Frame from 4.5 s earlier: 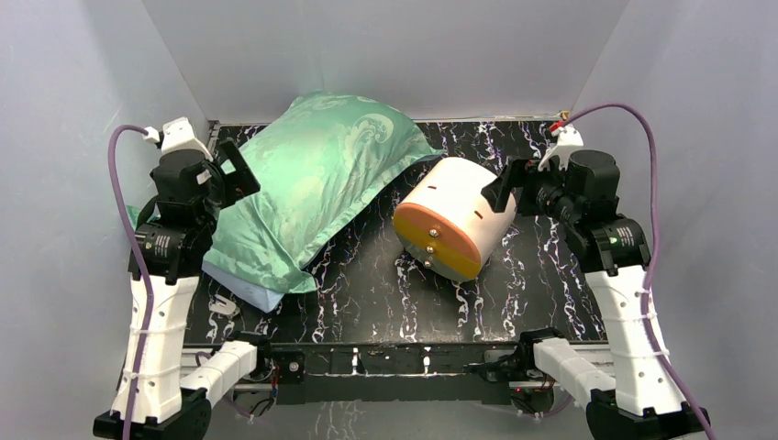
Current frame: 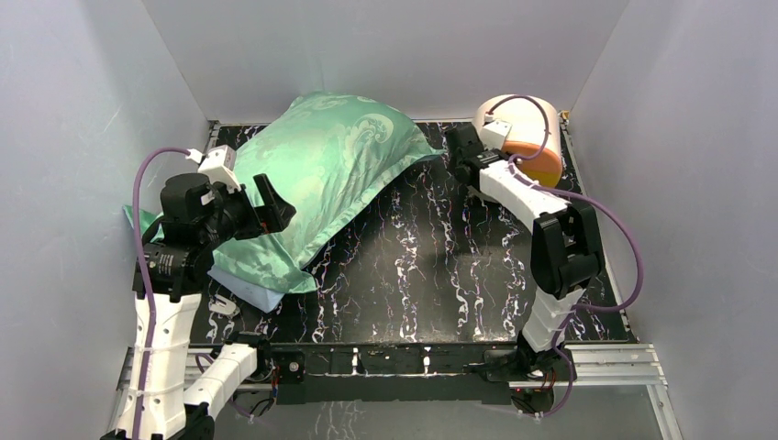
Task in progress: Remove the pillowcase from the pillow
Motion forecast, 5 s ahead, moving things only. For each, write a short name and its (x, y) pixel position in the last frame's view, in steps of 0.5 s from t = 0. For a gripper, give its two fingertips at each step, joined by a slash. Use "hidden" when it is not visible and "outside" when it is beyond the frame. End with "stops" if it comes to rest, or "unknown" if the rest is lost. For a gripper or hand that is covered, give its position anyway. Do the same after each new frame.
pillow in green and blue pillowcase: (299, 192) (299, 192) (299, 192) (299, 192) (299, 192) (299, 192) (299, 192) (300, 193) (319, 209) (337, 216) (354, 211)
cream cylindrical box with orange and yellow drawers: (519, 141) (522, 137) (524, 134) (526, 130) (529, 127) (531, 123) (534, 120) stops
robot's left gripper: (257, 214)/(294, 207) (256, 213)/(294, 206) (247, 211)/(287, 203) (240, 214)/(280, 205) (238, 215)/(279, 207) (232, 218)/(273, 207) (196, 232)/(237, 208) (192, 233)/(234, 209) (213, 223)/(255, 206) (224, 233)/(264, 215) (207, 239)/(244, 216)
robot's right gripper: (465, 168)/(495, 181) (483, 158)/(514, 163) (479, 162)/(510, 163) (508, 159)/(540, 165) (533, 159)/(564, 169) (505, 169)/(533, 185) (329, 237)/(356, 240) (342, 227)/(342, 227) (416, 233)/(418, 234) (383, 213)/(410, 212) (364, 246)/(386, 240)

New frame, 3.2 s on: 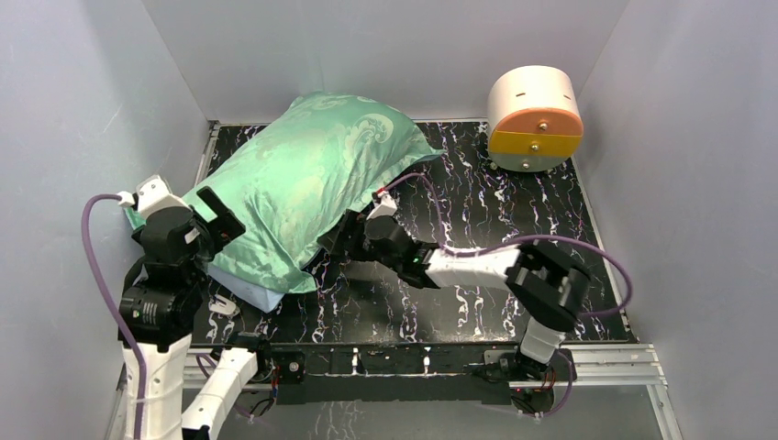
pillow in green and blue pillowcase: (299, 192) (309, 200) (328, 216) (345, 214) (357, 210) (341, 204) (339, 216) (377, 250) (380, 246) (367, 221) (358, 218)
robot's left gripper: (189, 235)/(230, 209) (196, 231)/(238, 208) (216, 223)/(258, 205) (227, 237)/(266, 219) (210, 237)/(247, 214) (314, 228)/(321, 223) (304, 182)/(306, 182) (304, 209)/(327, 210) (287, 235)/(318, 226) (333, 256)/(345, 254) (321, 241)/(345, 241)
robot's right gripper: (320, 237)/(345, 242) (361, 225)/(361, 225) (428, 237)/(432, 238) (352, 222)/(383, 215) (379, 249)/(400, 246) (383, 253)/(405, 255) (354, 246)/(379, 246) (418, 223)/(449, 232) (433, 241)/(461, 256) (424, 218)/(451, 233) (433, 185)/(467, 190)

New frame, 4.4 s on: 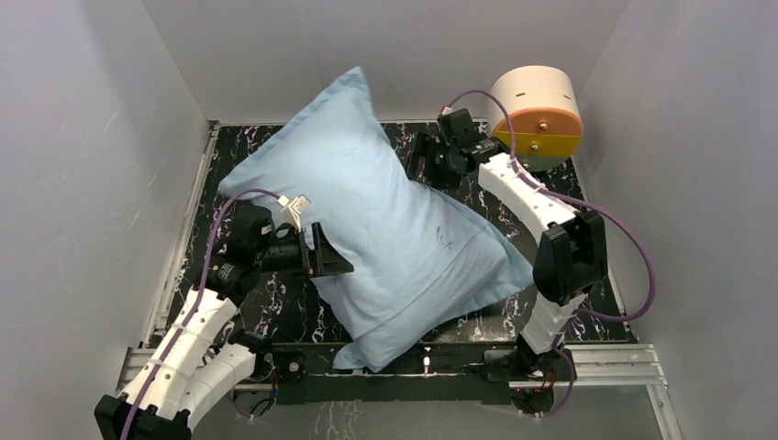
pillow in green and blue pillowcase: (374, 224) (358, 218) (357, 219) (356, 219) (355, 220) stops
robot's left gripper: (337, 269)/(352, 266) (320, 233)/(346, 233) (407, 242)/(437, 264) (410, 251)/(426, 263) (399, 245)/(400, 246) (380, 226)/(407, 243) (406, 228)/(429, 250) (396, 220)/(415, 233) (378, 219)/(379, 220) (373, 225)/(375, 226) (374, 226)/(375, 226)
robot's right gripper: (402, 178)/(430, 185) (465, 216)/(499, 226) (458, 253)/(475, 269) (461, 256)/(469, 264) (473, 258)/(473, 258) (476, 257)/(476, 257) (462, 229)/(484, 242) (453, 229)/(463, 234) (483, 239)/(483, 239) (457, 231)/(485, 243) (474, 243)/(495, 267)

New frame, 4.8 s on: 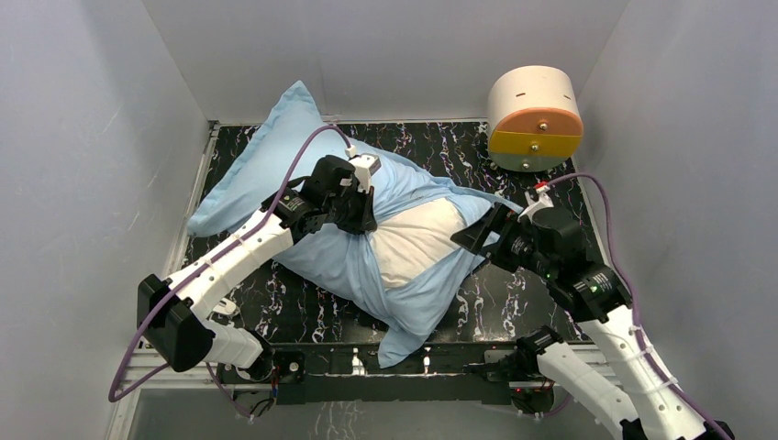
pillow in green and blue pillowcase: (349, 221) (349, 221) (349, 221) (348, 220) (342, 213) (341, 207) stops
robot's left gripper: (374, 225)/(375, 226) (373, 226)/(375, 226) (375, 226)/(376, 226) (369, 225)/(388, 230) (356, 257)/(386, 268) (356, 252)/(357, 252) (345, 244)/(346, 244) (353, 246)/(355, 246) (337, 237)/(339, 237) (334, 218)/(364, 225) (389, 245)/(420, 255)
robot's right gripper: (452, 235)/(477, 248) (478, 243)/(491, 263) (445, 248)/(464, 268) (418, 285)/(428, 289) (425, 272)/(429, 274) (441, 267)/(443, 268) (439, 272)/(453, 280) (407, 268)/(424, 280) (434, 287)/(434, 287) (428, 294)/(428, 294) (432, 287)/(432, 287)

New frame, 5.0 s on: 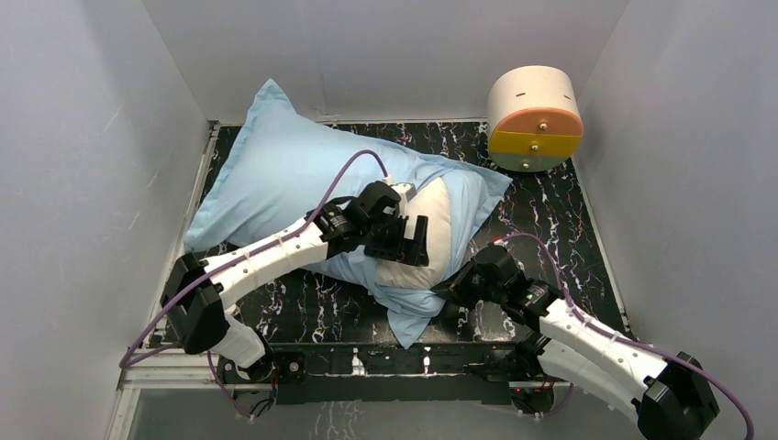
pillow in green and blue pillowcase: (340, 205) (340, 205) (339, 205) (336, 204) (329, 205) (325, 205) (325, 205) (323, 207) (323, 208) (329, 208) (332, 207)
robot's left gripper: (396, 256)/(428, 263) (399, 252)/(416, 260) (408, 254)/(410, 255) (398, 246)/(399, 246) (371, 256)/(373, 257) (360, 236)/(386, 251) (371, 177)/(405, 196) (357, 176)/(359, 177) (336, 170)/(358, 175) (402, 190)/(431, 219) (400, 221)/(413, 235)
robot's right gripper: (433, 289)/(433, 289) (440, 283)/(440, 283) (448, 283)/(448, 283) (446, 279)/(446, 279) (445, 219)/(465, 228) (433, 207)/(437, 208) (436, 207)/(436, 207) (454, 218)/(454, 218) (453, 227)/(453, 227) (450, 239)/(450, 239) (453, 241)/(453, 241)

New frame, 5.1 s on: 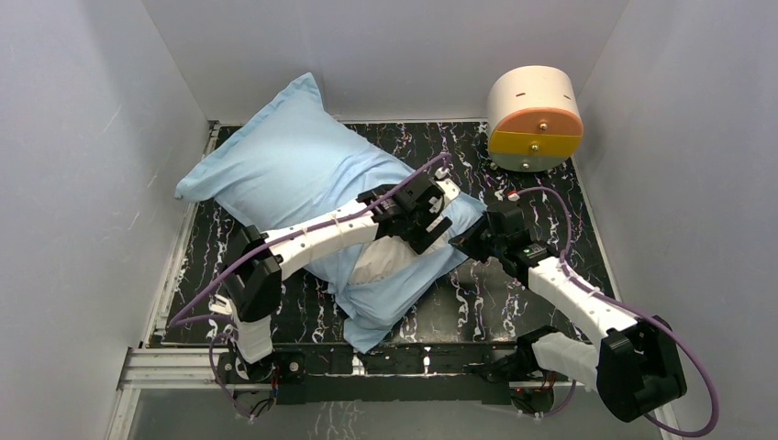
pillow in green and blue pillowcase: (333, 207) (331, 208) (331, 208) (331, 204) (323, 204) (312, 205) stops
robot's left gripper: (399, 219)/(421, 242) (385, 209)/(387, 210) (387, 217)/(389, 218) (409, 202)/(411, 202) (398, 197)/(401, 197) (379, 194)/(400, 199) (389, 238)/(419, 257) (389, 249)/(392, 251) stops
robot's right gripper: (452, 241)/(452, 241) (463, 238)/(463, 238) (455, 236)/(464, 245) (408, 261)/(426, 273) (420, 278)/(422, 279) (433, 291)/(434, 292) (433, 287)/(433, 287) (438, 282)/(438, 283) (435, 258)/(444, 264) (407, 245)/(421, 252) (424, 259)/(424, 259)

